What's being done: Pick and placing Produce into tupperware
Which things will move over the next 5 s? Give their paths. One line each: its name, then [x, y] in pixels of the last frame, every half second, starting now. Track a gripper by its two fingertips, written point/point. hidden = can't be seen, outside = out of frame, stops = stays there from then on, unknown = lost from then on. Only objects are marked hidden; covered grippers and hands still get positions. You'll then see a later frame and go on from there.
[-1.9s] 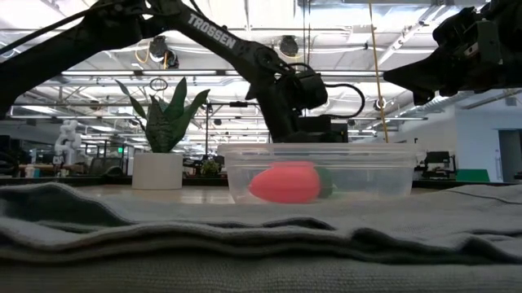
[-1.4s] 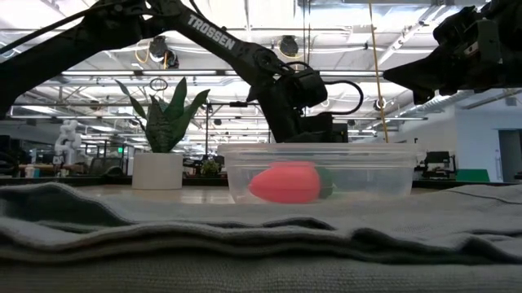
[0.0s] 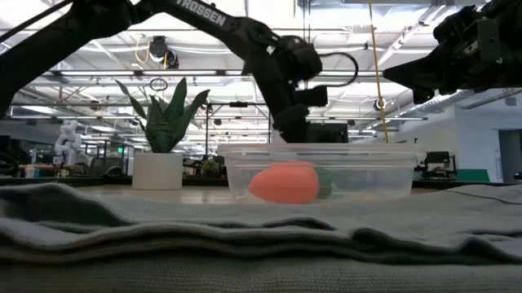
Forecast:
red toy strawberry: hidden [306, 99] [284, 67] [276, 55] [278, 56] [283, 83] [294, 100] [281, 140] stops
robot's left gripper: [311, 162]/[312, 163] [311, 106]/[311, 104] [285, 74]/[284, 70] [280, 65]/[278, 59] [286, 60]/[282, 52] [293, 96]/[288, 87] [304, 111]/[297, 105] [288, 151]/[279, 147] [295, 145]/[286, 142] stops

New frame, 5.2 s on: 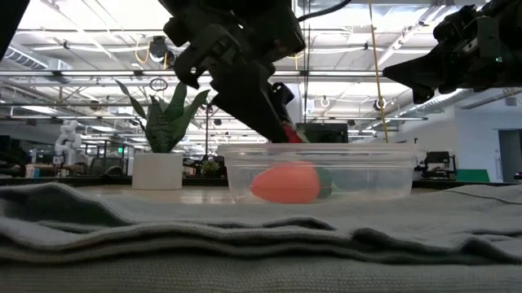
red toy strawberry: [285, 139] [283, 163] [281, 178] [281, 186] stops
orange toy carrot: [290, 182] [307, 182] [318, 182] stops
robot's left gripper: [297, 150]/[286, 148] [294, 168]/[284, 168] [295, 169]/[281, 168] [294, 142]/[276, 140] [255, 73]/[254, 73] [246, 62]/[246, 62] [210, 55]/[210, 55] [162, 38]/[162, 38] [151, 64]/[151, 64] [150, 76]/[150, 76] [151, 77]/[149, 76]
robot's right gripper: [383, 75]/[383, 75] [383, 75]/[383, 75] [383, 75]/[383, 75] [383, 75]/[383, 75] [383, 76]/[383, 76] [383, 77]/[383, 77] [382, 79]/[382, 79] [382, 77]/[382, 77] [380, 81]/[380, 81] [375, 96]/[375, 96] [342, 124]/[342, 124]

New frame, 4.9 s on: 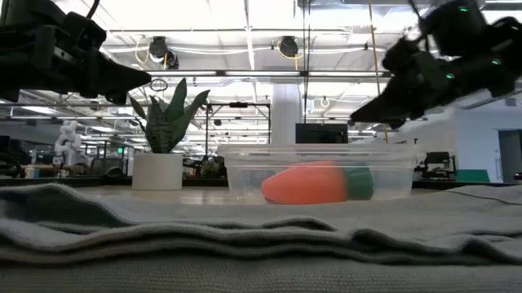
robot's left gripper: [151, 76]/[149, 75] [149, 90]/[147, 90] [146, 98]/[144, 97] [140, 98]/[139, 97] [139, 97]/[137, 96] [138, 98]/[137, 97] [138, 98]/[137, 97] stops
robot's right gripper: [349, 117]/[349, 117] [317, 121]/[317, 123] [313, 137]/[309, 146] [310, 145]/[304, 148] [309, 166]/[303, 168] [306, 162]/[300, 164] [306, 162]/[302, 166] [311, 171]/[308, 175] [310, 195]/[306, 196] [308, 195]/[304, 195] [305, 193]/[302, 192]

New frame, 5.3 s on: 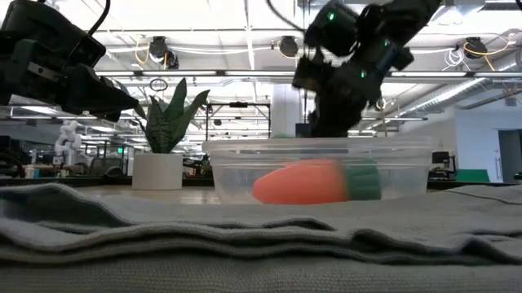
green toy cucumber: [307, 151] [313, 80] [331, 67] [333, 108] [334, 150] [334, 167] [335, 166] [337, 171] [339, 179] [341, 185] [341, 185]
clear plastic tupperware: [320, 172] [320, 172] [320, 172] [326, 172] [332, 173] [334, 173] stops
robot's left gripper: [137, 102]/[135, 101] [137, 102]/[135, 102] [137, 102]/[136, 101] [138, 100]/[136, 99] [138, 100]/[136, 99] [138, 100]/[136, 99] [138, 100]/[136, 99] [138, 100]/[136, 100] [138, 101]/[136, 100] [131, 98]/[129, 97] [142, 93]/[141, 92]
robot's right gripper: [303, 154]/[300, 156] [318, 84]/[314, 95] [338, 70]/[335, 86] [333, 121]/[329, 134] [338, 176]/[333, 180] [337, 179]/[332, 184] [338, 180]/[333, 184] [341, 179]/[336, 186] [338, 149]/[332, 157] [331, 111]/[330, 111] [340, 84]/[340, 84]

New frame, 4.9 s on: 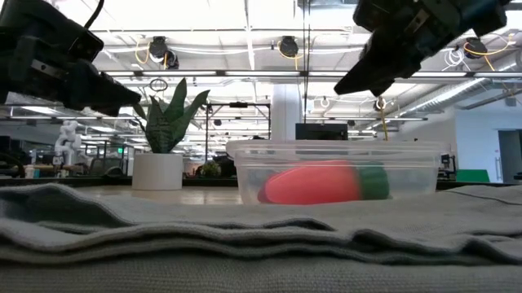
robot's left gripper: [139, 97]/[138, 96] [144, 87]/[144, 87] [145, 88]/[145, 88] [123, 72]/[122, 72] [110, 57]/[110, 57] [114, 67]/[114, 67] [123, 75]/[123, 75] stops
robot's right gripper: [334, 90]/[334, 90] [369, 60]/[369, 60] [394, 46]/[394, 46] [408, 46]/[408, 46] [407, 64]/[407, 64] [403, 73]/[403, 73] [401, 79]/[401, 79] stops

